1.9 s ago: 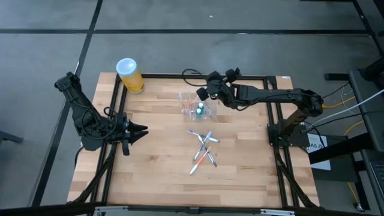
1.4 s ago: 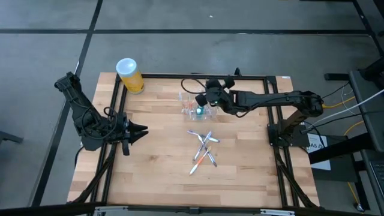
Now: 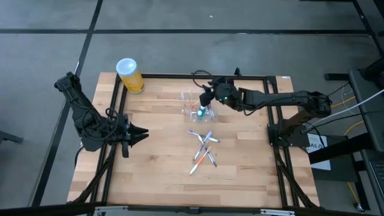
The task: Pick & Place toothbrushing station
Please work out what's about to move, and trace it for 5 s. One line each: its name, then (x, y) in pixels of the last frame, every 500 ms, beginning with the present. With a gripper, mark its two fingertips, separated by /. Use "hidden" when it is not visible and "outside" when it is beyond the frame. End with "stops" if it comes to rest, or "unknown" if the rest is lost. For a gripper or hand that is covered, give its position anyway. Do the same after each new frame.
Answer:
orange and white toothbrush: (200, 161) (200, 161) (200, 161) (200, 161) (200, 161) (199, 163) (201, 169) (202, 172) stops
purple and white toothbrush: (208, 151) (208, 151) (208, 151) (208, 151) (207, 151) (207, 152) (203, 157) (200, 163) stops
grey and white toothbrush: (202, 146) (202, 146) (202, 146) (202, 146) (202, 147) (202, 146) (208, 134) (210, 120) (209, 114) (208, 115) (210, 113)
robot's left gripper: (149, 131)/(149, 135) (148, 131)/(149, 135) (149, 136)/(149, 140) (149, 137)/(149, 141) (149, 138)/(149, 142) (149, 138)/(149, 142) (149, 138)/(149, 142) (150, 139)/(150, 144) (153, 143)/(153, 148) stops
robot's right gripper: (203, 86)/(208, 82) (210, 129)/(212, 128) (209, 133)/(214, 132) (209, 132)/(214, 130) (211, 131)/(212, 131) (212, 134)/(212, 134) (216, 119)/(216, 119) (221, 97)/(221, 97) (220, 99)/(220, 99) (216, 104)/(216, 104) (208, 95)/(213, 93)

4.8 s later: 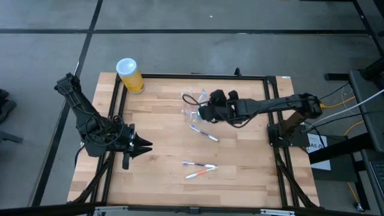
blue and white toothbrush: (204, 133) (204, 133) (204, 134) (204, 135) (205, 136) (206, 149) (208, 156) stops
grey and white toothbrush: (207, 112) (215, 115) stops
robot's right gripper: (210, 98)/(212, 97) (203, 118)/(209, 114) (215, 144)/(217, 141) (219, 143)/(222, 140) (219, 148)/(219, 148) (224, 171)/(225, 170) (207, 155)/(210, 151) (193, 154)/(195, 150) (190, 152)/(193, 147) (190, 152)/(190, 152) (190, 152)/(192, 149)

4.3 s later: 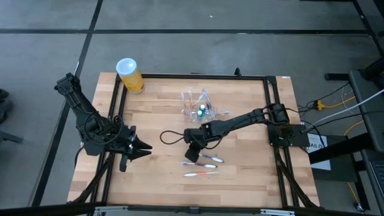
blue and white toothbrush: (208, 157) (207, 156) (205, 156) (204, 155) (199, 145) (199, 135) (203, 125) (206, 115) (208, 110) (209, 109) (210, 108)
robot's right gripper: (191, 151)/(192, 150) (188, 150)/(189, 149) (190, 153)/(193, 147) (190, 150)/(190, 150) (185, 134)/(185, 134) (206, 102)/(206, 102) (212, 90)/(212, 90) (213, 86)/(213, 86) (214, 96)/(214, 96) (213, 97)/(215, 97) (210, 95)/(219, 94)

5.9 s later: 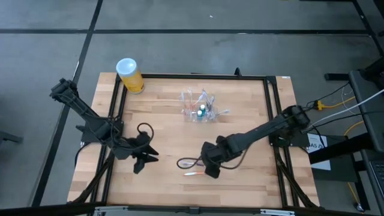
purple and white toothbrush: (200, 164) (200, 164) (199, 164) (194, 160) (185, 150) (179, 144) (178, 142) (178, 137) (187, 124) (198, 109) (207, 108)
robot's left gripper: (158, 154)/(158, 159) (157, 157)/(157, 163) (157, 158)/(156, 163) (155, 156)/(155, 161) (163, 144)/(164, 150) (173, 134)/(174, 140) (181, 136)/(180, 138) (181, 131)/(181, 131) (183, 113)/(183, 113) (201, 108)/(201, 108) (214, 108)/(214, 109)
robot's right gripper: (211, 162)/(213, 158) (202, 167)/(203, 162) (204, 165)/(205, 163) (196, 161)/(196, 161) (185, 152)/(185, 152) (181, 149)/(181, 148) (180, 145)/(180, 145) (180, 144)/(180, 144) (192, 158)/(195, 155) (201, 168)/(202, 165) (211, 168)/(212, 165)

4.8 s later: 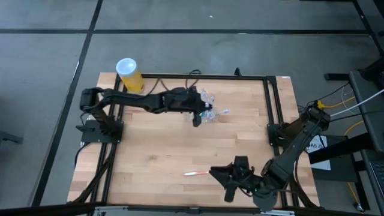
robot's left gripper: (212, 107)/(212, 107) (213, 109)/(213, 110) (213, 104)/(214, 106) (212, 106)/(212, 107) (212, 106)/(212, 106) (213, 108)/(213, 108) (215, 104)/(216, 108) (229, 87)/(230, 93) (180, 113)/(180, 119) (187, 153)/(186, 159) (191, 163)/(191, 170)
robot's right gripper: (208, 169)/(210, 166) (213, 170)/(215, 167) (214, 170)/(216, 167) (214, 170)/(216, 167) (214, 171)/(216, 167) (214, 171)/(216, 168) (215, 172)/(216, 168) (215, 171)/(216, 168) (219, 177)/(221, 174) (228, 172)/(229, 169) (233, 177)/(234, 173)

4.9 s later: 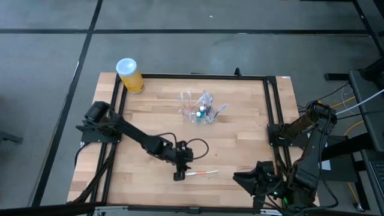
orange and white toothbrush: (201, 173) (201, 173) (201, 173) (202, 174) (203, 172) (205, 162) (203, 155) (200, 148) (198, 144) stops
robot's left gripper: (191, 161)/(190, 168) (193, 169)/(192, 174) (193, 173)/(193, 177) (194, 171)/(194, 174) (193, 170)/(193, 172) (199, 162)/(200, 163) (204, 152)/(206, 156) (201, 146)/(202, 150) (203, 147)/(205, 151) (201, 128)/(203, 131) (203, 130)/(205, 133)

